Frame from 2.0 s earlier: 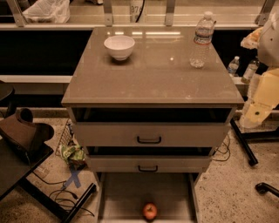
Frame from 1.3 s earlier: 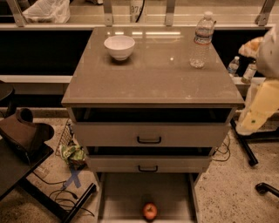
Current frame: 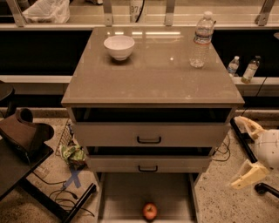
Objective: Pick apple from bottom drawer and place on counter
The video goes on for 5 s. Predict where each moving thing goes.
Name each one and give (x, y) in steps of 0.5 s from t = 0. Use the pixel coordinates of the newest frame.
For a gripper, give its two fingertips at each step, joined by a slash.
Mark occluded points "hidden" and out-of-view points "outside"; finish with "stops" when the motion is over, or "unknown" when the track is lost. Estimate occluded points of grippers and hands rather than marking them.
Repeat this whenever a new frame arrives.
robot gripper: (235, 118)/(230, 186) (215, 139)/(209, 203) (195, 160)/(189, 220) (181, 173)/(180, 221) (175, 180)/(175, 221) (168, 180)/(168, 221) (159, 182)/(158, 221) (156, 184)/(156, 221) (153, 187)/(154, 221) (150, 190)/(152, 221) (147, 193)/(148, 221)

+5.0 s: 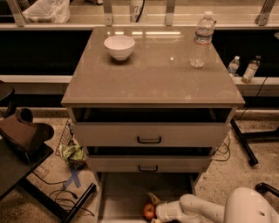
red apple: (150, 211) (149, 212) (147, 212) (147, 212) (147, 212) (147, 212) (147, 213) (150, 209) (155, 201) (160, 193) (162, 186)
robot gripper: (147, 193)/(148, 221) (144, 199)/(144, 221) (143, 202)/(142, 221) (142, 202)/(141, 221) (142, 203)/(141, 221) (142, 203)/(141, 221) (142, 204)/(141, 221) (144, 199)/(144, 220) (149, 191)/(148, 212) (153, 182)/(152, 205) (155, 175)/(154, 198)

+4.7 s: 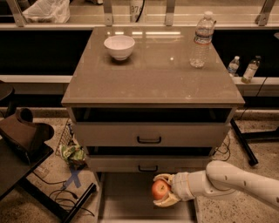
red apple: (161, 190) (163, 184) (167, 174) (172, 163) (177, 152) (180, 144) (181, 133) (182, 116) (183, 91) (166, 79) (149, 67)
robot gripper: (154, 179)/(154, 203) (156, 172)/(154, 195) (160, 163)/(157, 185) (167, 151)/(160, 173) (174, 139)/(164, 161) (177, 131)/(166, 151) (180, 121)/(167, 140) (182, 104)/(167, 121) (184, 80)/(166, 96) (167, 69)/(150, 83) (149, 59)/(135, 69)

